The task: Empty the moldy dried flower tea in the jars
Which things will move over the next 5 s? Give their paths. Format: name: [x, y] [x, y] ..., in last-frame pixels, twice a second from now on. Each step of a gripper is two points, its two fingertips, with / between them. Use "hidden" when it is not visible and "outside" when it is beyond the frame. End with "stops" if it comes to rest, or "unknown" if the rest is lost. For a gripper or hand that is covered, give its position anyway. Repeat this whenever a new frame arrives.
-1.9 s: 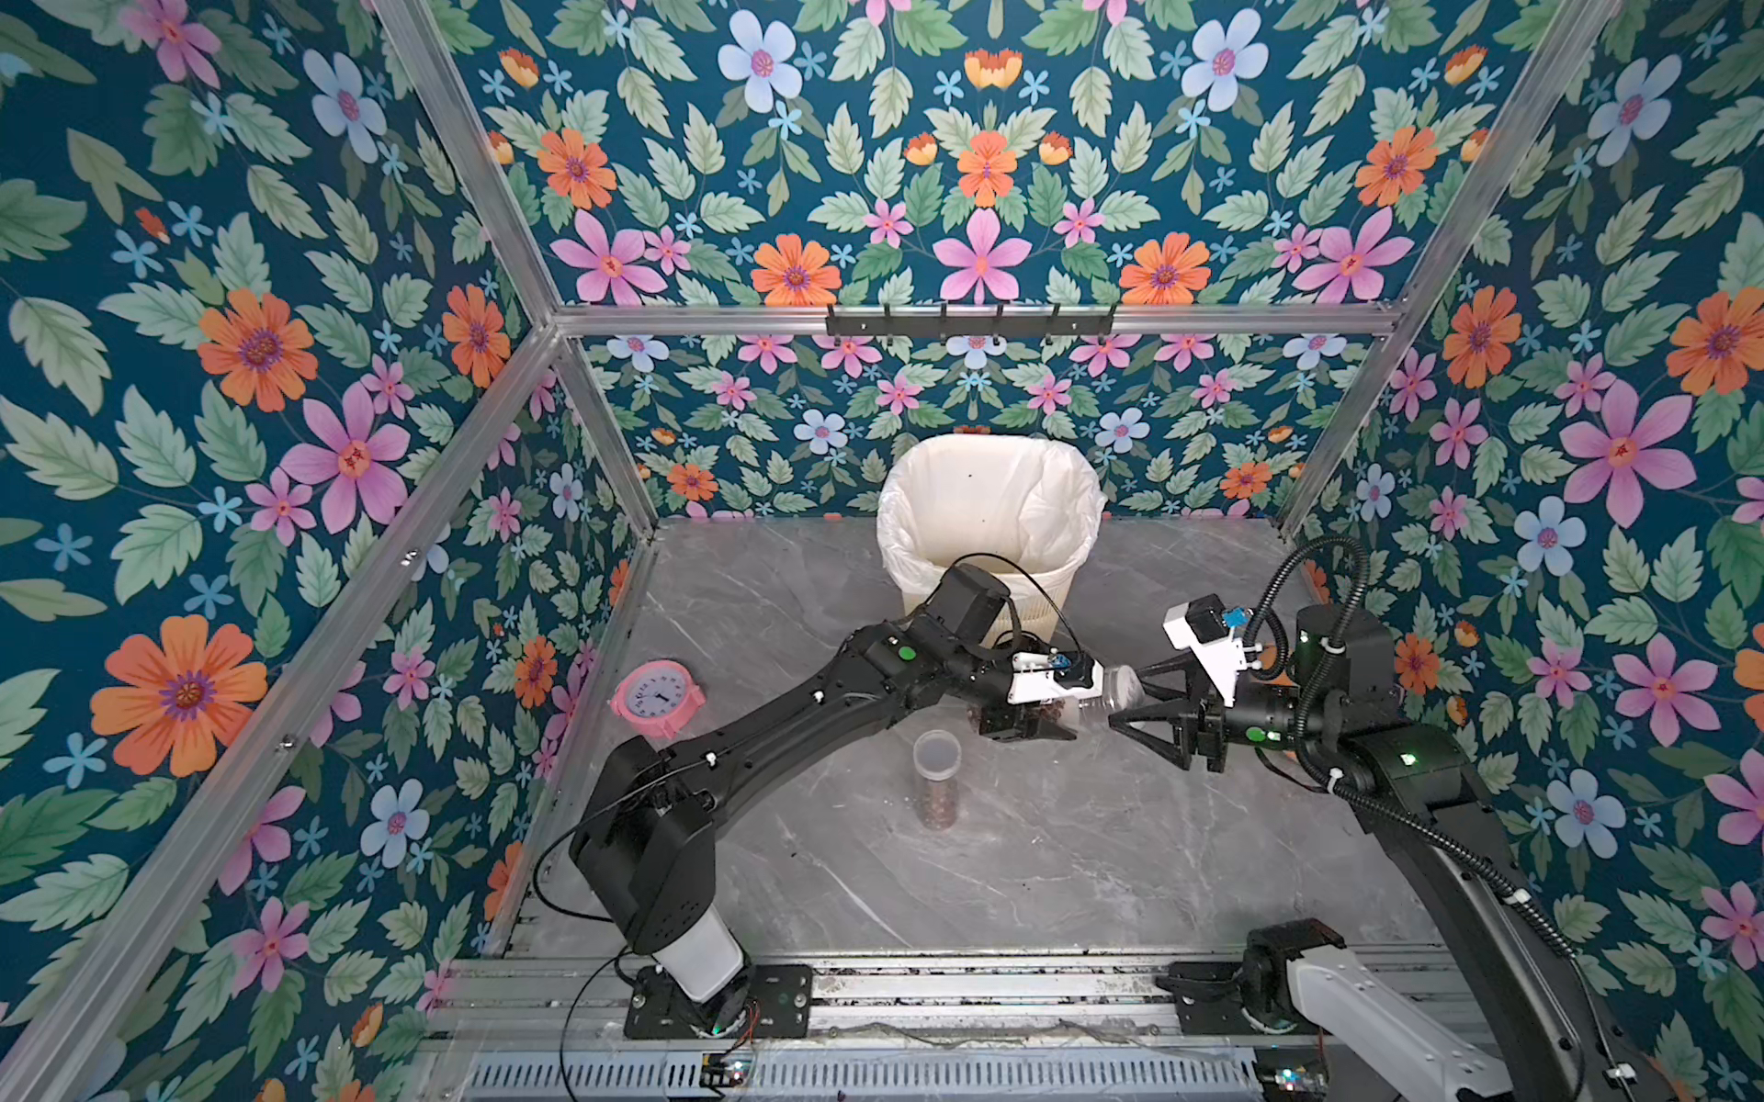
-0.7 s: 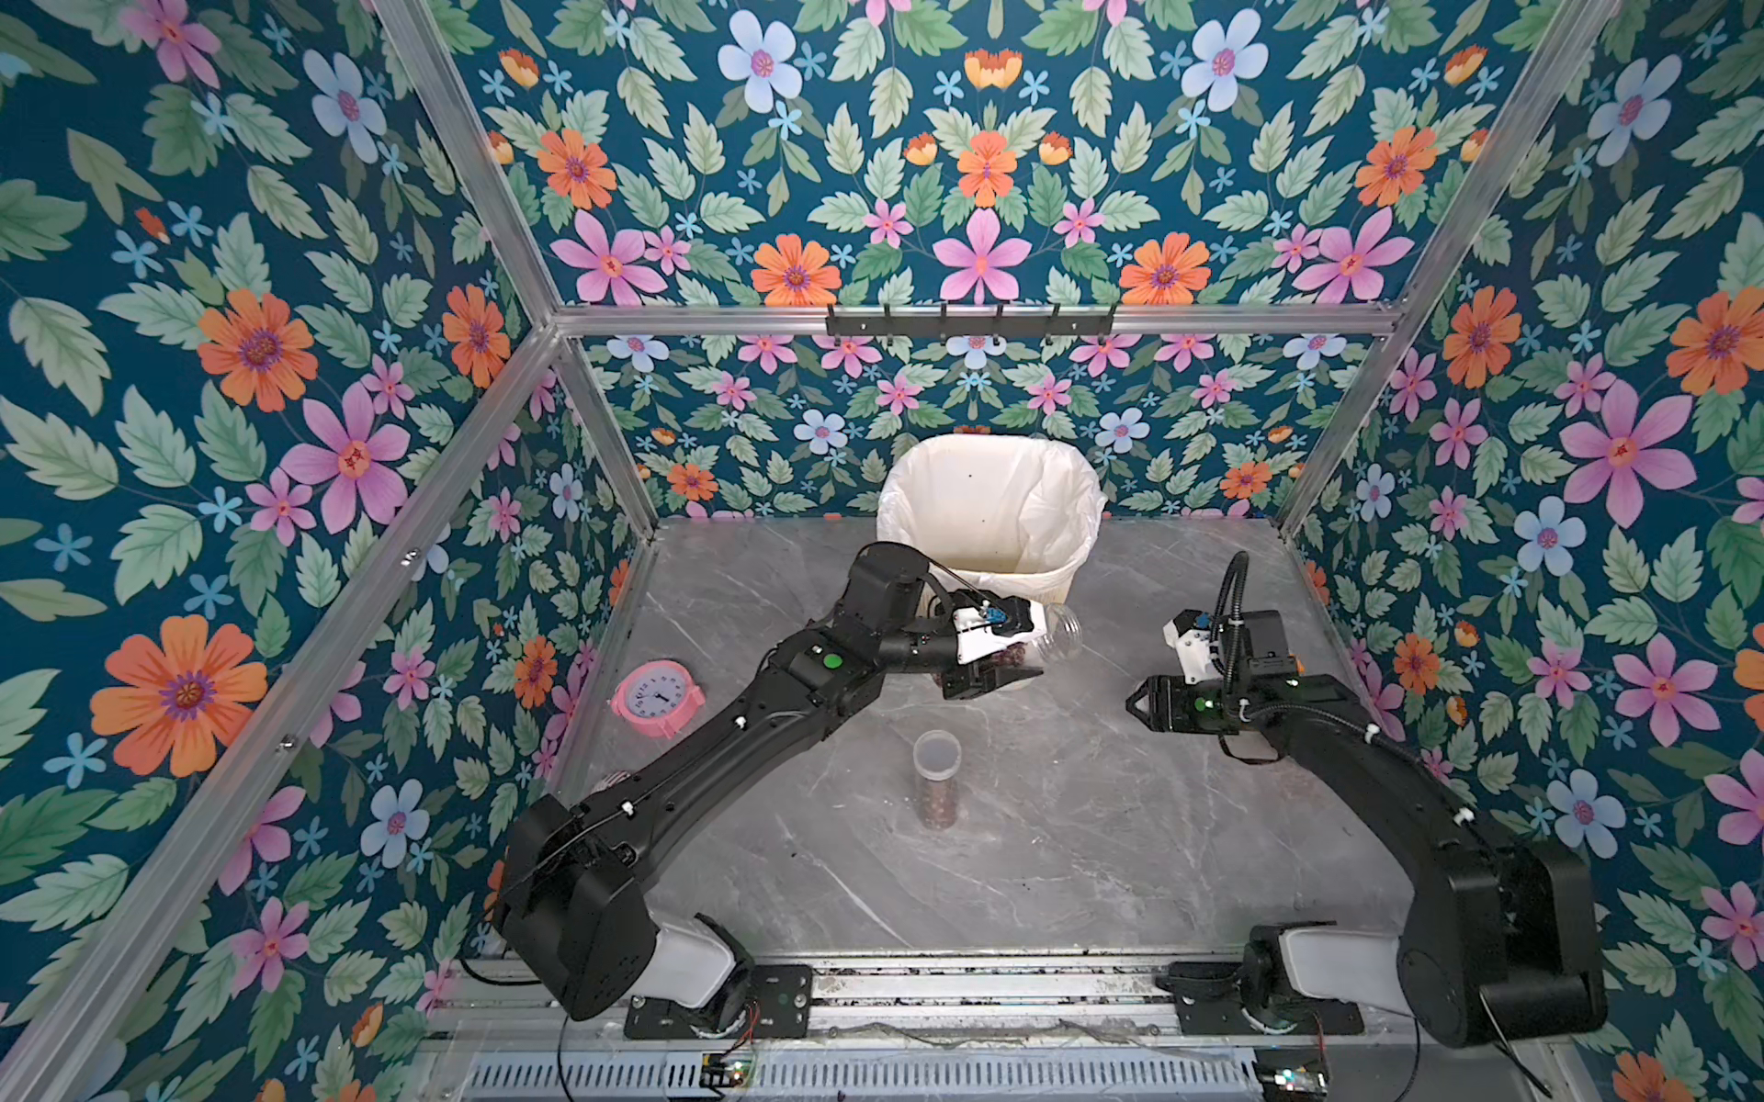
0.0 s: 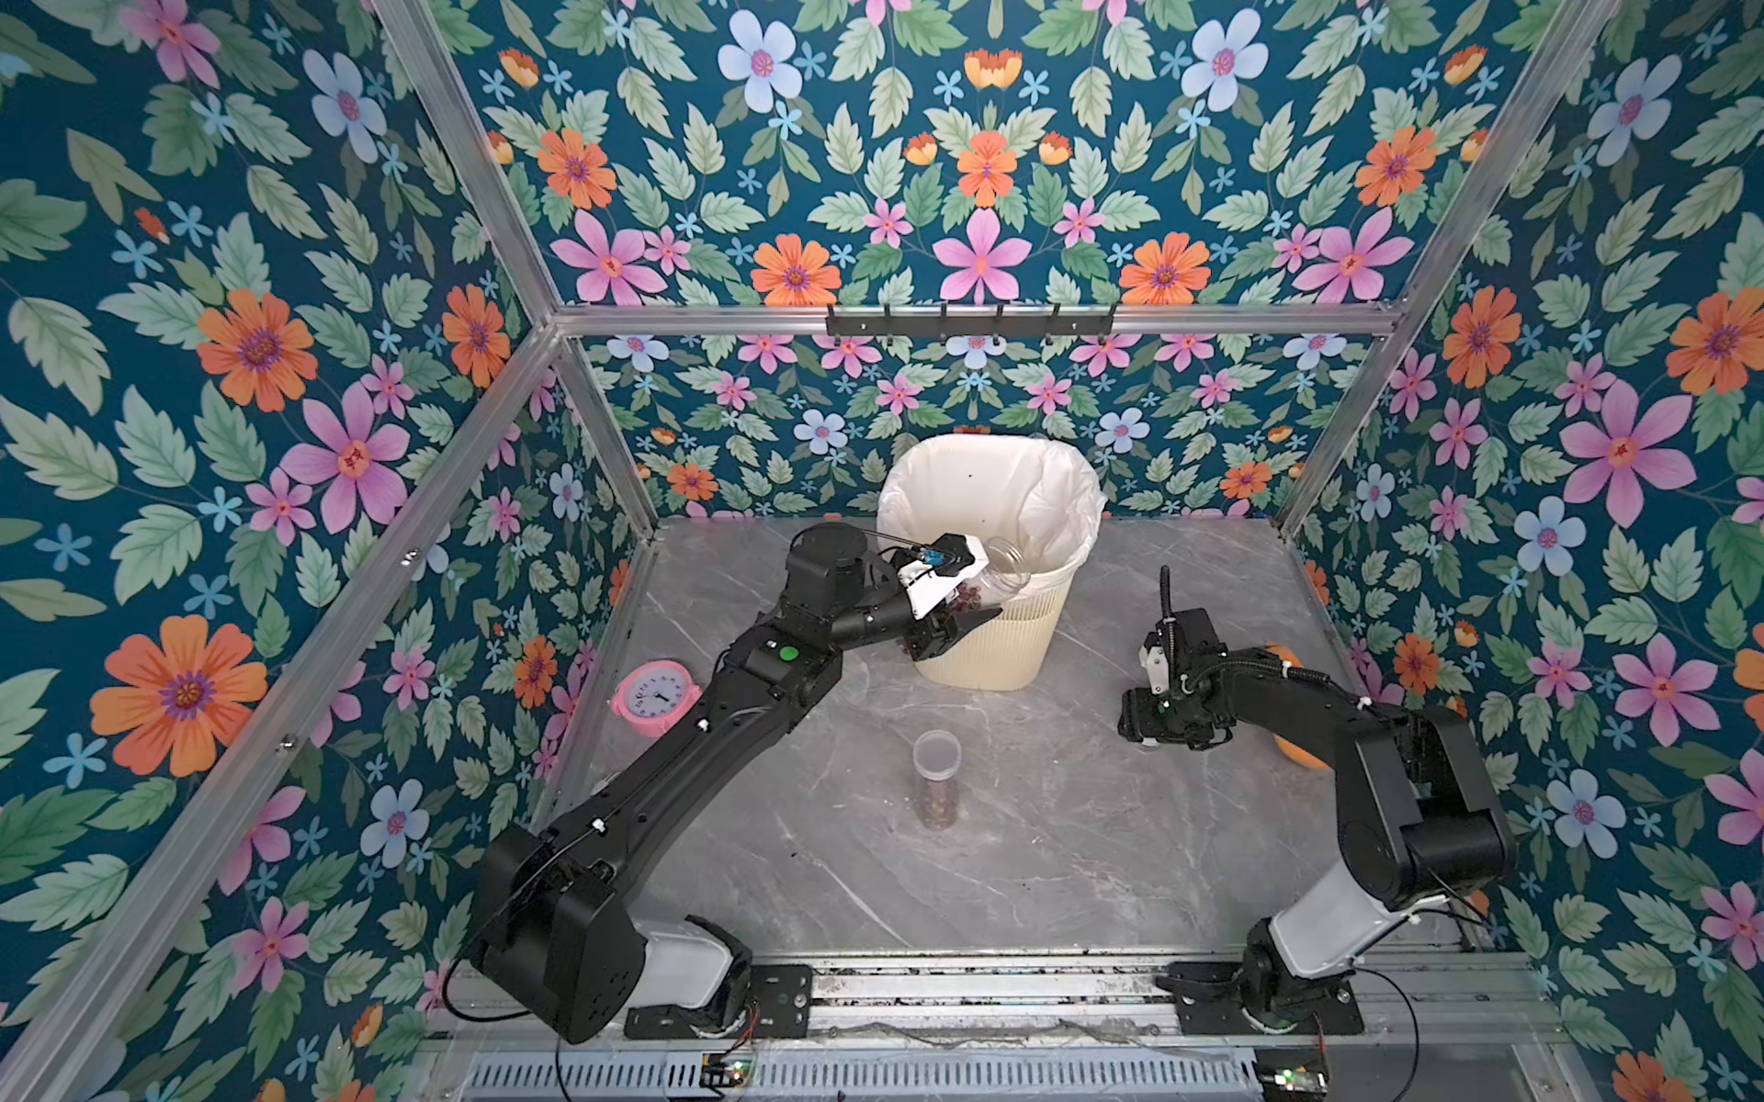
clear jar with flower label: [978, 587] [976, 565] [995, 496] [1028, 449] [1041, 443] [1049, 446] [1055, 444] [1057, 450] [1075, 457] [1069, 507] [1065, 518]
robot's left gripper: [981, 567]/[1001, 611] [976, 554]/[998, 596] [1001, 475]/[1032, 505] [1026, 421]/[1058, 419] [1035, 417]/[1062, 403] [1044, 421]/[1065, 405] [1053, 419]/[1069, 402] [1029, 421]/[1052, 397] [970, 429]/[1009, 406] [907, 444]/[959, 434] [963, 439]/[1006, 447]
robot's right gripper: [1122, 731]/[1163, 733] [1117, 712]/[1170, 715] [1123, 636]/[1171, 632] [1104, 556]/[1129, 556] [1077, 509]/[1084, 516] [1065, 491]/[1065, 499] [1061, 486]/[1056, 494] [1067, 491]/[1061, 501] [1085, 490]/[1091, 501] [1076, 549]/[1104, 551] [1076, 555]/[1106, 554]

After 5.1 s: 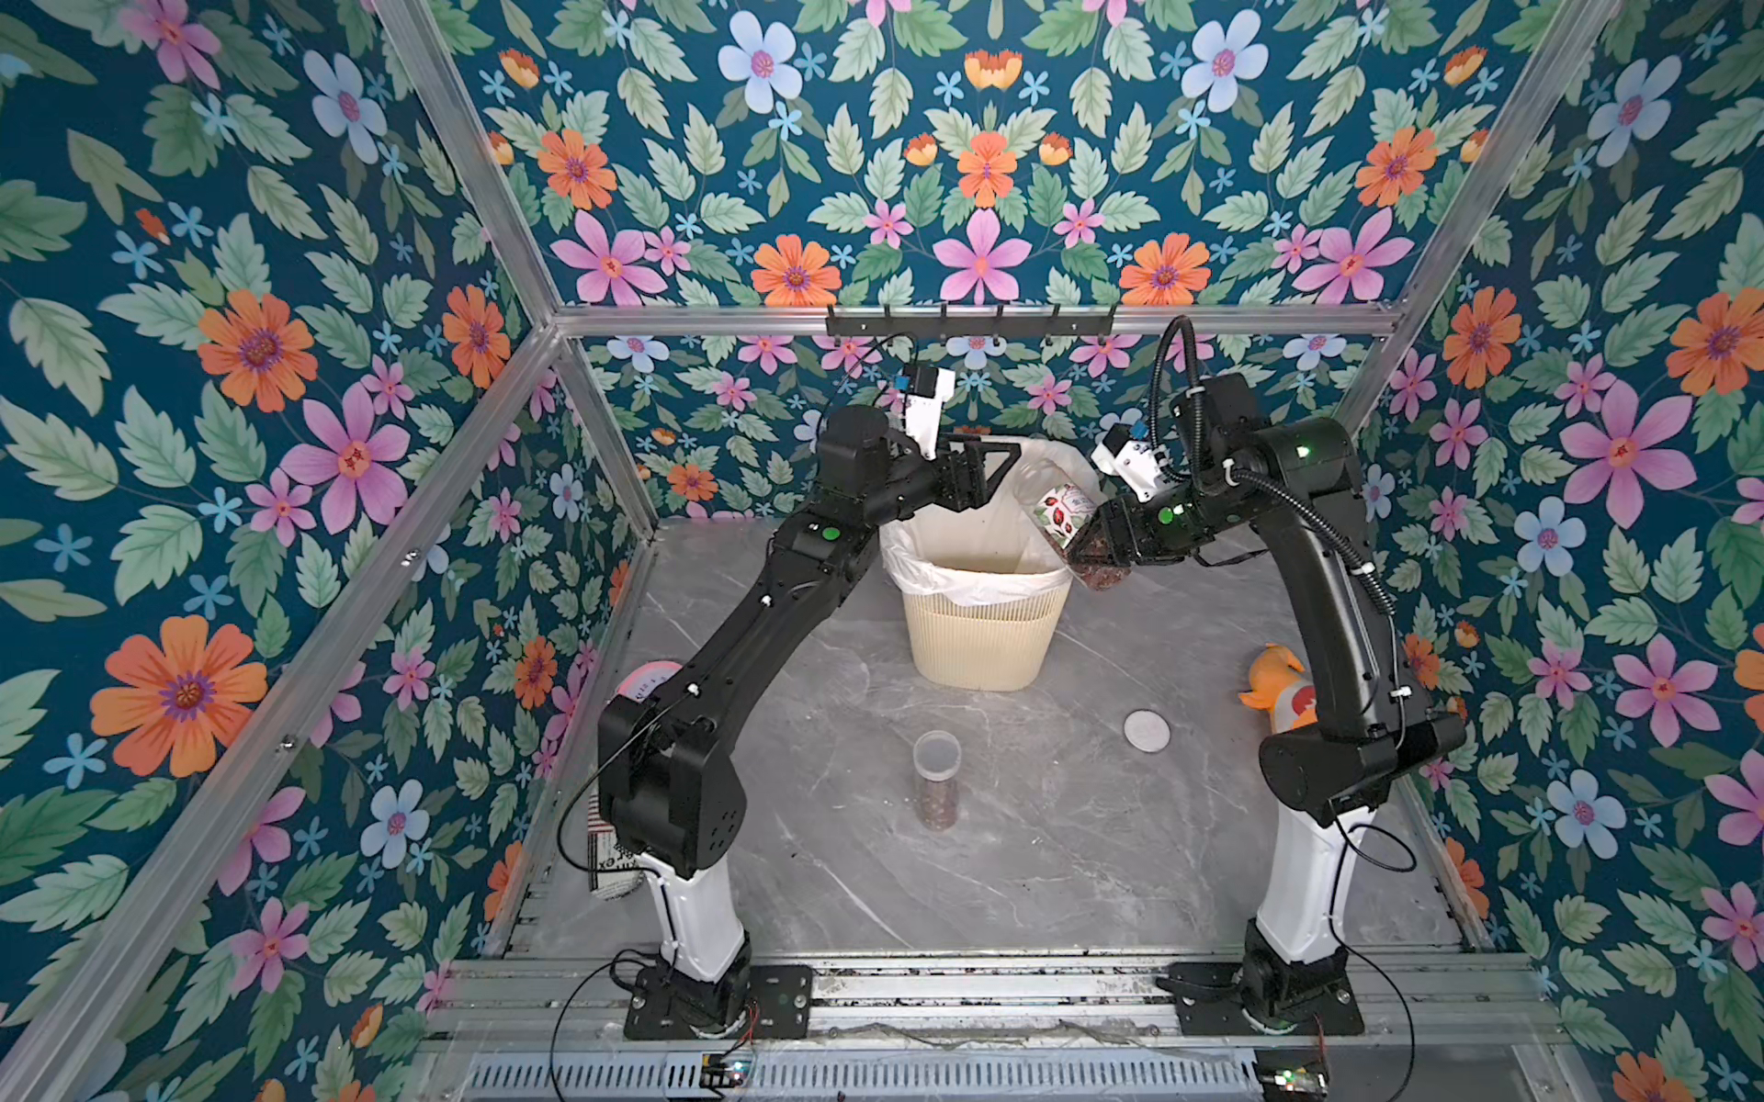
clear jar with flower label: [1064, 521] [1061, 532] [1050, 534] [1050, 534] [1052, 543] [1053, 551] [1058, 554] [1060, 534] [1055, 494] [1060, 454] [1074, 442]
robot's left gripper: [983, 440]/[1020, 448] [1001, 458]/[1018, 460] [1011, 485]/[1020, 483] [1013, 484]/[1015, 483] [1013, 494]/[1017, 492] [1016, 504]/[1017, 503] [1019, 506]/[1019, 505] [1010, 500]/[1011, 499] [1000, 463]/[1000, 461] [996, 437]/[996, 436] [1018, 429]/[1018, 427]
robot's right gripper: [1073, 558]/[1104, 557] [1075, 573]/[1104, 567] [1068, 576]/[1093, 564] [1065, 575]/[1090, 562] [1070, 580]/[1094, 566] [1070, 590]/[1092, 575] [1065, 595]/[1095, 573] [1089, 567]/[1127, 545] [1129, 525]/[1170, 544] [1128, 451]/[1138, 495] [1123, 408]/[1123, 456]

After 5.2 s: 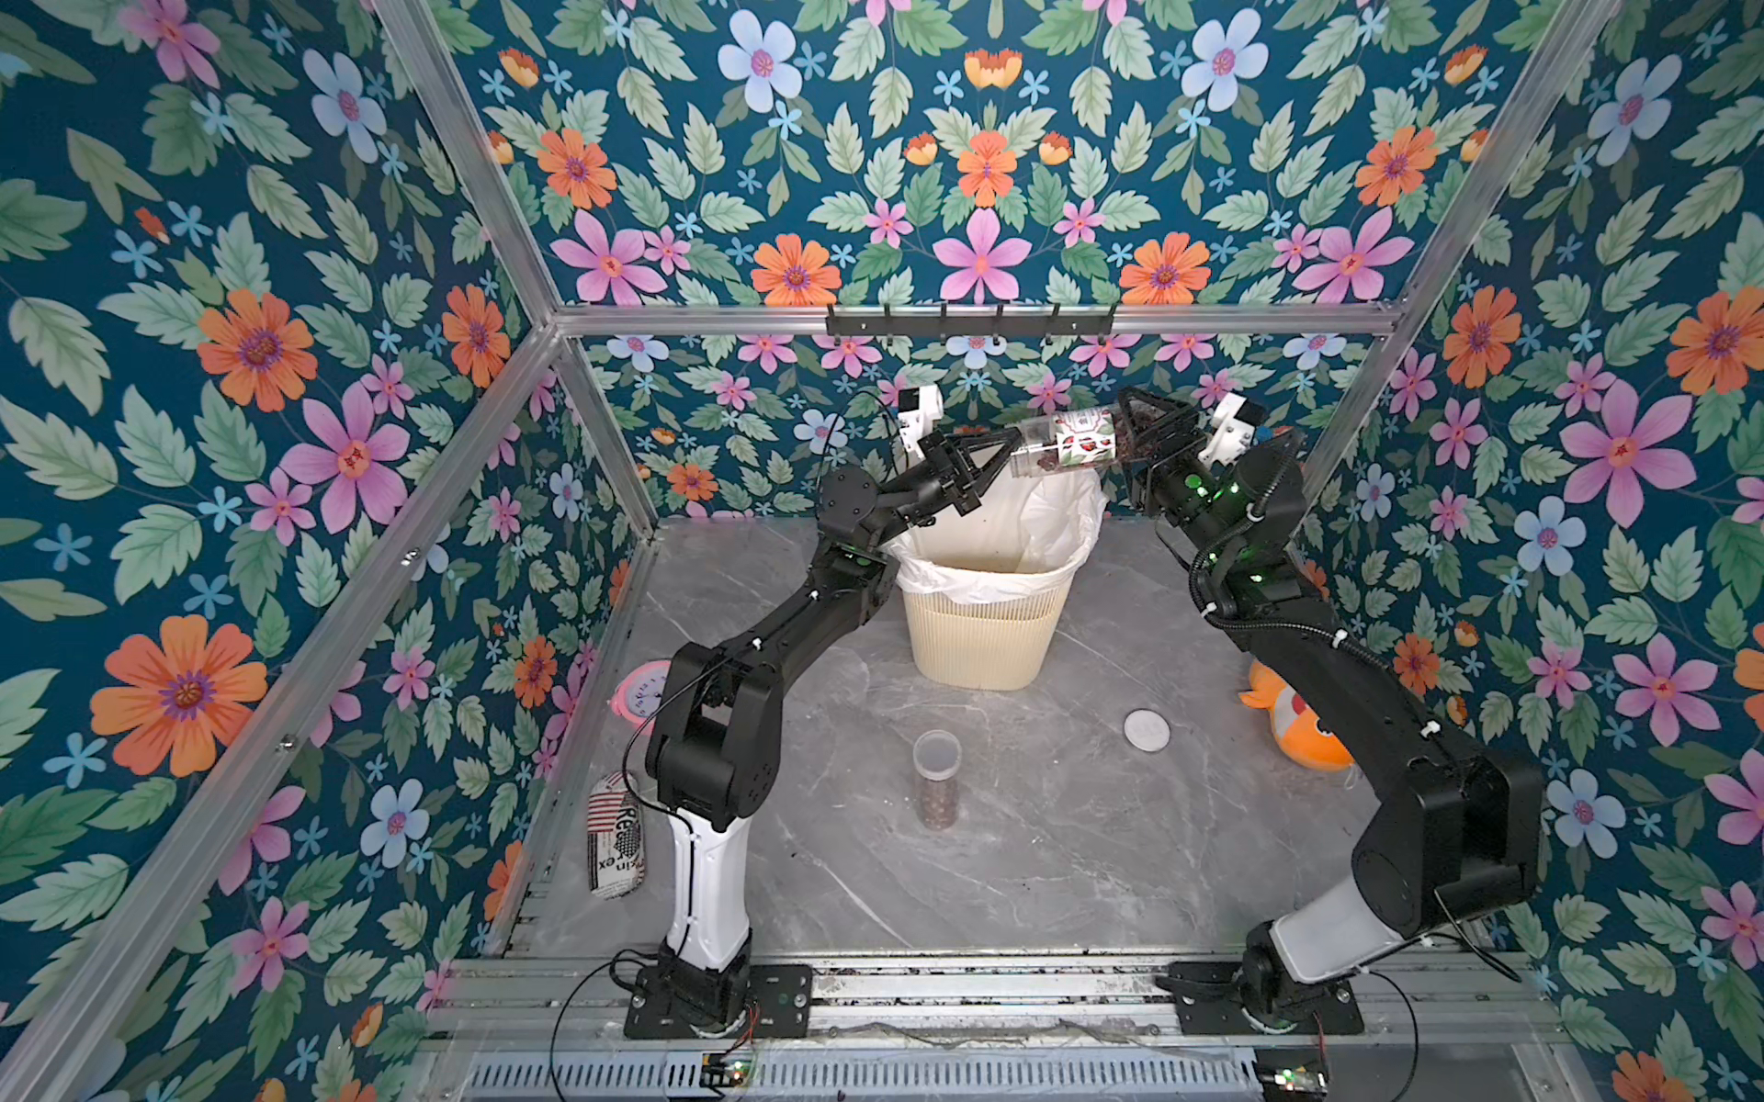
clear jar with flower label: [1080, 438] [1078, 435] [1078, 442] [1056, 468] [1039, 490] [1032, 492] [1027, 492] [1040, 487] [1083, 476] [1105, 438] [1106, 437]
robot's left gripper: [1017, 432]/[1017, 430] [1013, 440]/[1011, 437] [976, 462]/[974, 438] [953, 452]/[960, 431] [930, 460]/[939, 438] [920, 464]/[929, 442] [921, 464]/[930, 443] [920, 464]/[929, 444] [938, 461]/[946, 443] [1001, 468]/[1009, 453] [1027, 457]/[1033, 443]
robot's right gripper: [1125, 389]/[1122, 435] [1116, 391]/[1113, 421] [1125, 379]/[1139, 406] [1056, 401]/[1097, 408] [1011, 430]/[1056, 418] [1029, 442]/[1071, 437] [1006, 436]/[1049, 427] [1004, 442]/[1047, 432] [1115, 422]/[1143, 441] [1144, 393]/[1140, 421] [1143, 393]/[1135, 421]

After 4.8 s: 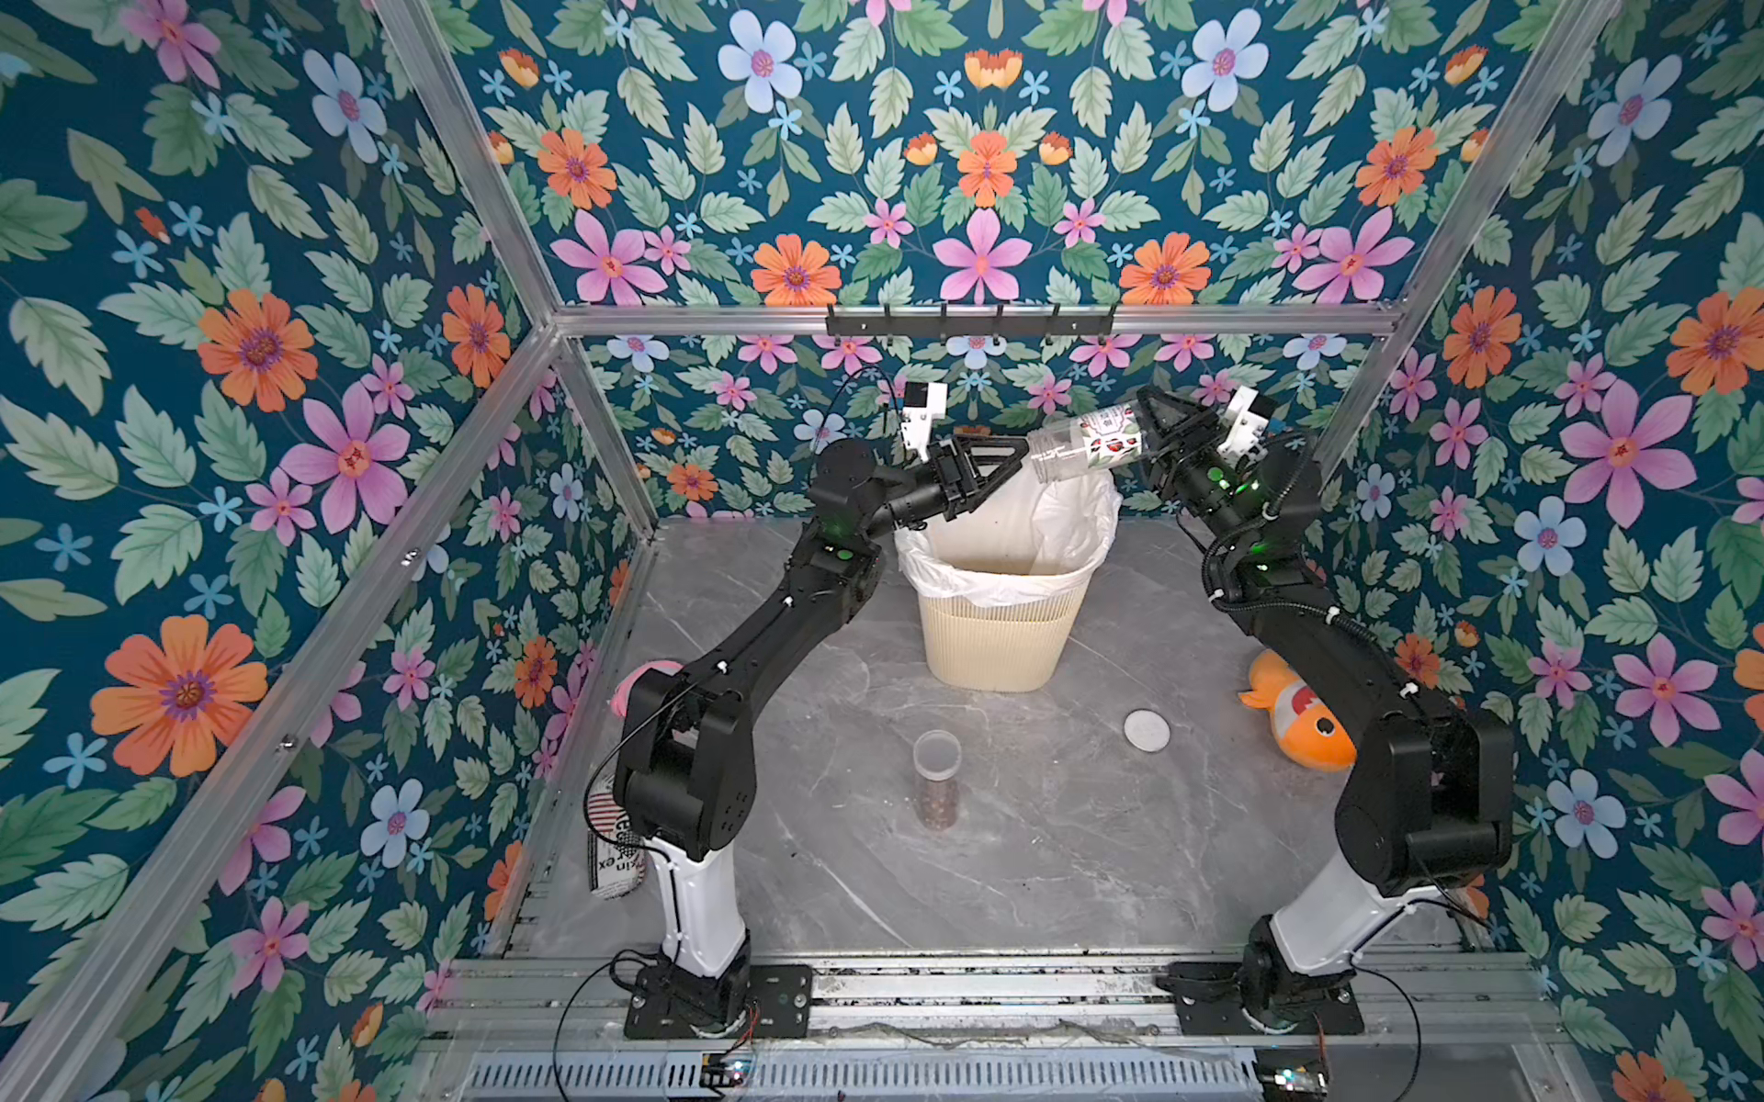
clear jar with flower label: [1102, 438] [1111, 435] [1108, 444] [1108, 442] [1105, 431] [1098, 407] [949, 382] [824, 532] [788, 609] [770, 658] [773, 681]
robot's left gripper: [1019, 458]/[1026, 443] [1041, 451]/[1046, 438] [1049, 448]/[1052, 440] [1052, 447]/[1053, 443] [1054, 442]/[1054, 440] [1047, 420]/[1047, 418] [917, 387]/[919, 386] [808, 531]/[813, 530] [786, 633]/[791, 632] [788, 664]/[792, 664] [800, 646]/[805, 646]
robot's right gripper: [1145, 389]/[1138, 417] [1152, 388]/[1142, 415] [1144, 397]/[1134, 423] [1143, 398]/[1136, 425] [1147, 396]/[1139, 428] [1194, 399]/[1185, 435] [1209, 430]/[1218, 464] [1202, 472]/[1223, 501] [1182, 532]/[1212, 560] [1174, 554]/[1204, 582] [1172, 555]/[1202, 582]

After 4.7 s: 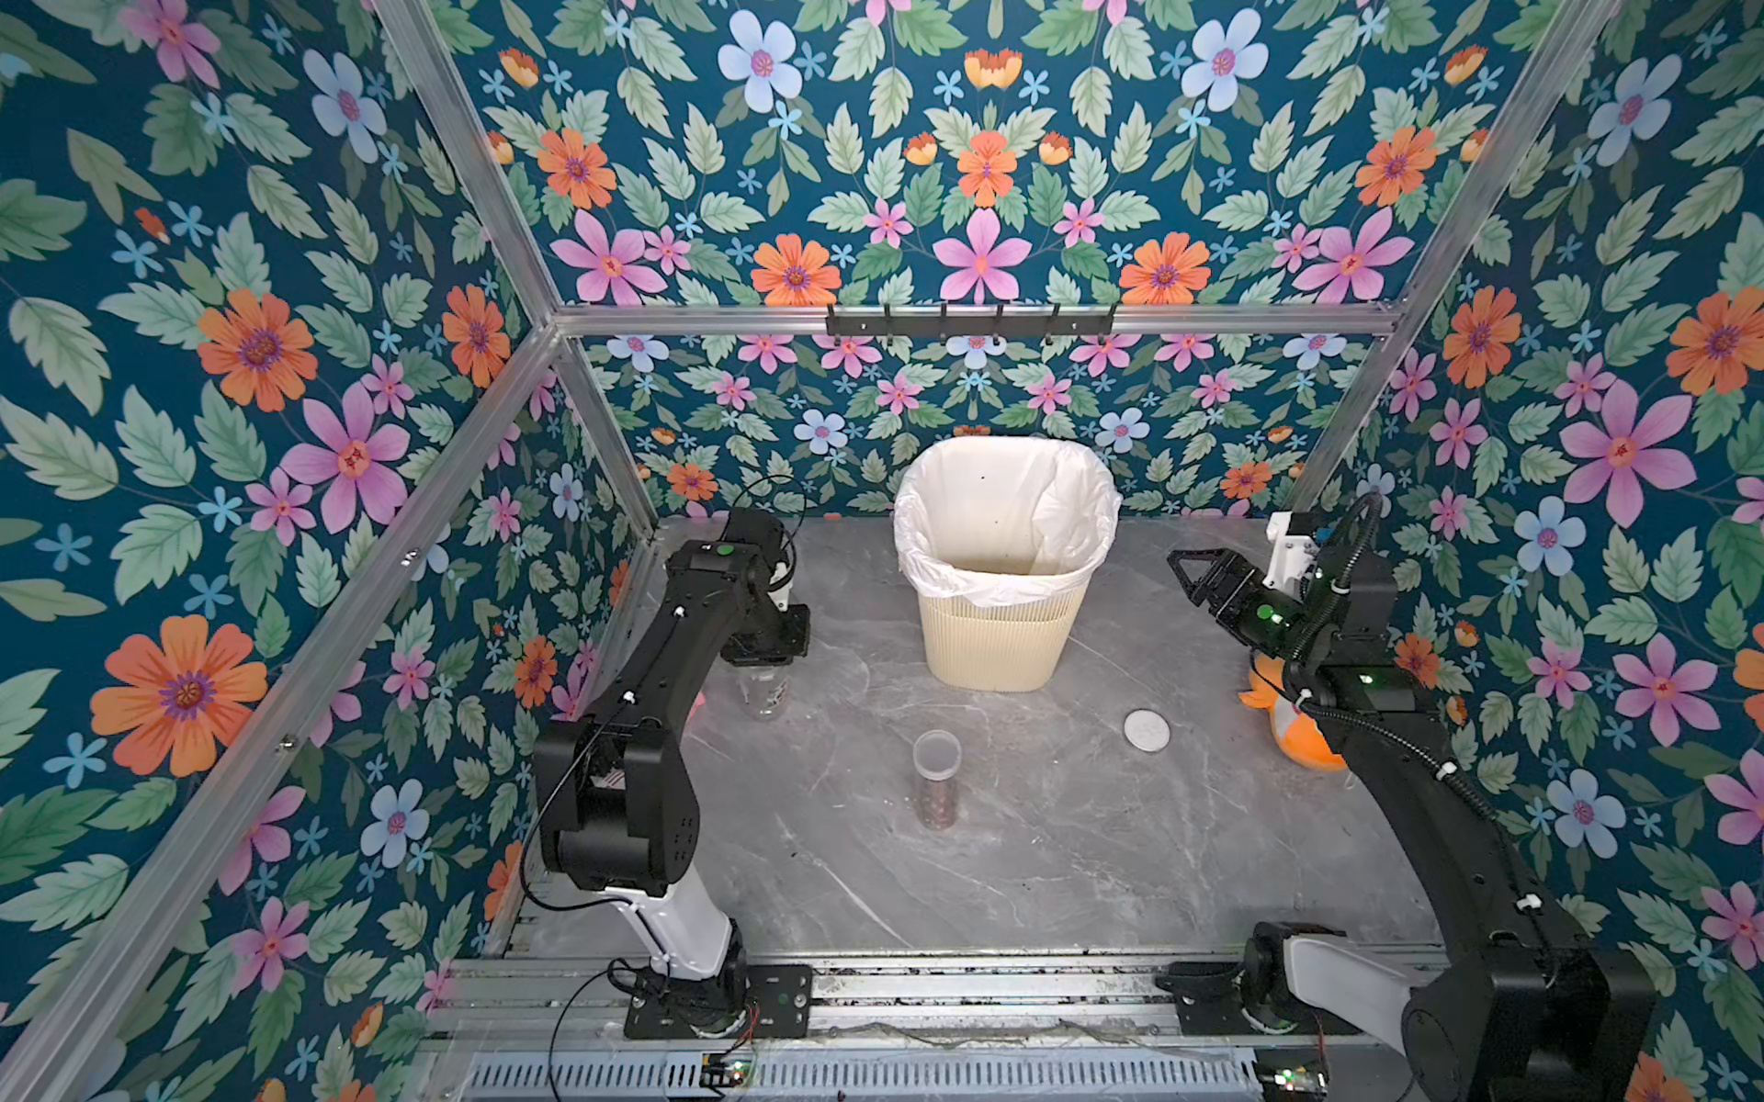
clear jar with flower label: [763, 678] [779, 684] [792, 690] [789, 702] [786, 721] [799, 744] [800, 749] [803, 718] [803, 700] [802, 715] [810, 727]
robot's left gripper: [790, 662]/[794, 662] [803, 655]/[808, 655] [804, 664]/[816, 663] [784, 637]/[821, 636] [777, 674]/[818, 672] [774, 714]/[826, 711] [791, 735]/[832, 731] [792, 686]/[831, 684] [798, 683]/[839, 689] [788, 699]/[832, 700] [790, 703]/[837, 702]

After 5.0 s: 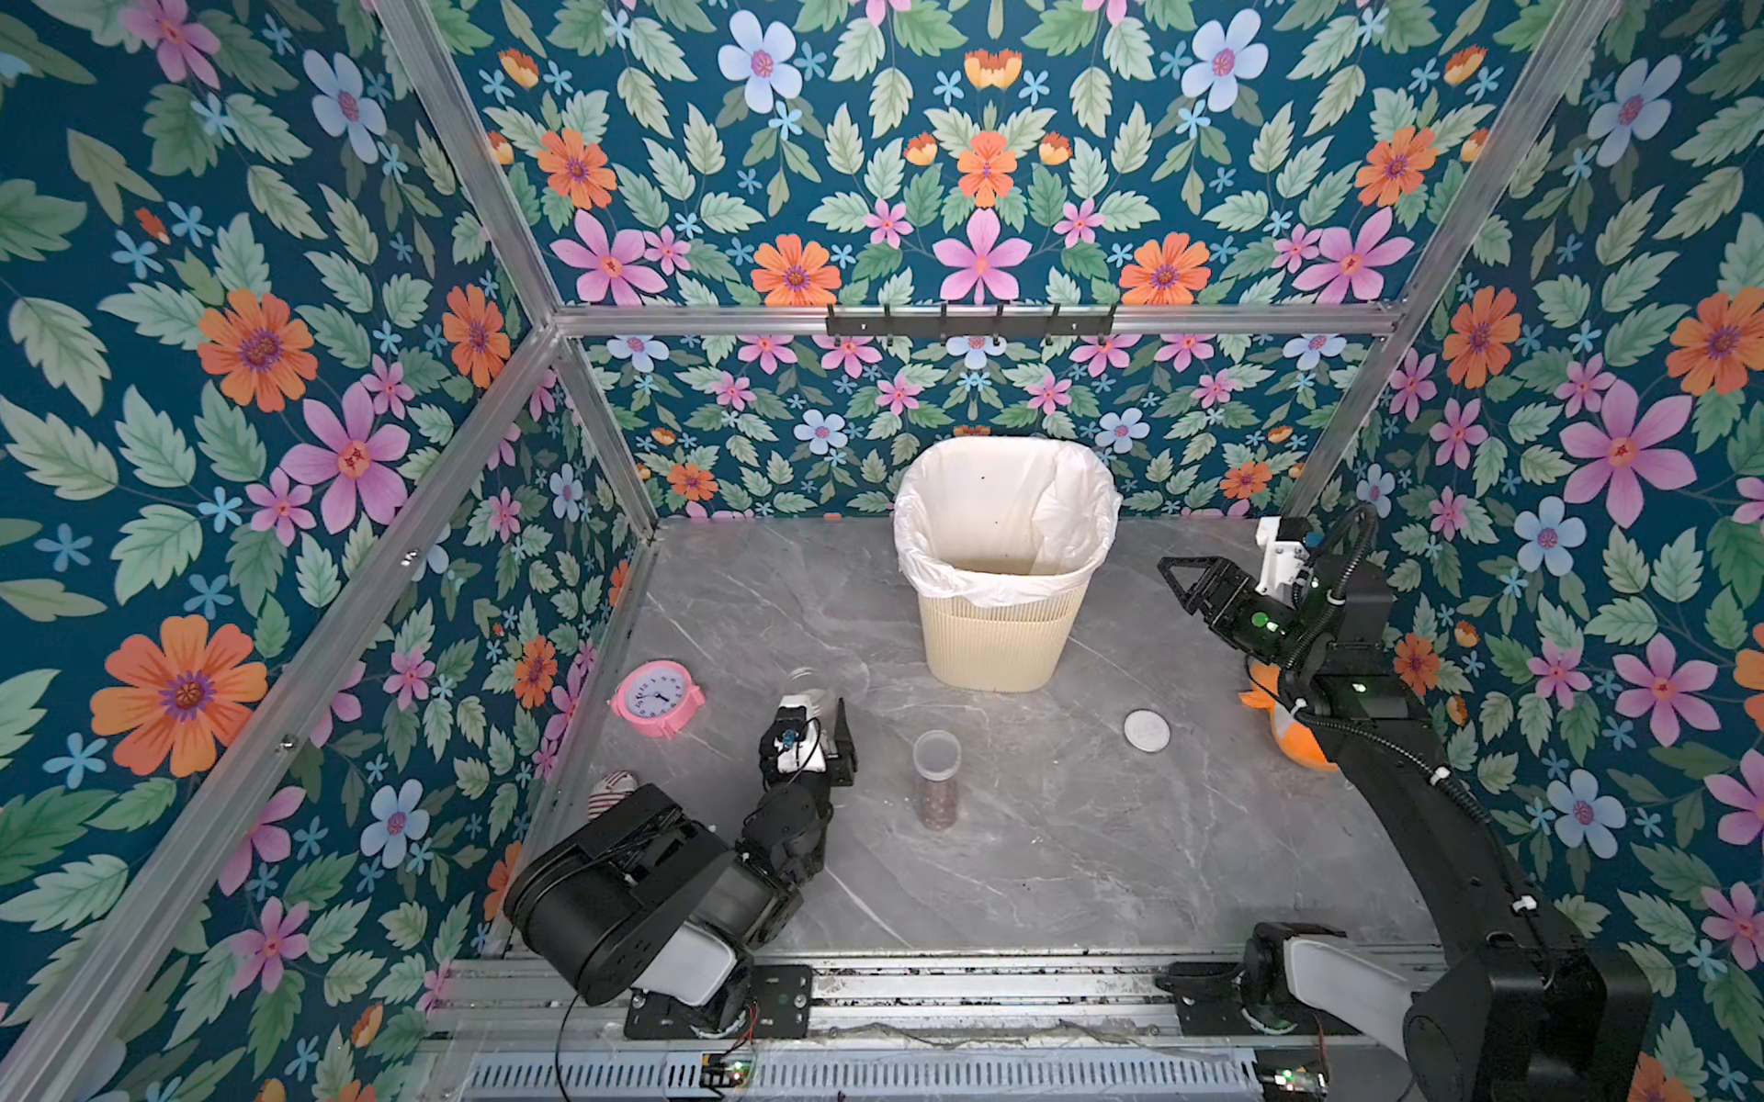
clear lidded jar of flower tea: [937, 777] [937, 777] [937, 777] [937, 777] [937, 777] [937, 777] [937, 777] [937, 777] [951, 778] [973, 780] [1025, 774]
robot's left gripper: [790, 703]/[837, 702] [798, 714]/[849, 710] [785, 719]/[856, 713] [773, 705]/[847, 695] [761, 681]/[840, 676] [813, 629]/[892, 647] [924, 686]/[984, 728] [926, 739]/[978, 781] [932, 757]/[969, 789] [960, 747]/[992, 775] [1014, 745]/[1045, 780]
robot's right gripper: [1162, 562]/[1190, 587] [1160, 555]/[1187, 579] [1159, 555]/[1185, 579] [1159, 553]/[1186, 577] [1158, 548]/[1184, 572] [1155, 555]/[1183, 578] [1148, 573]/[1177, 595] [1140, 585]/[1168, 606] stops

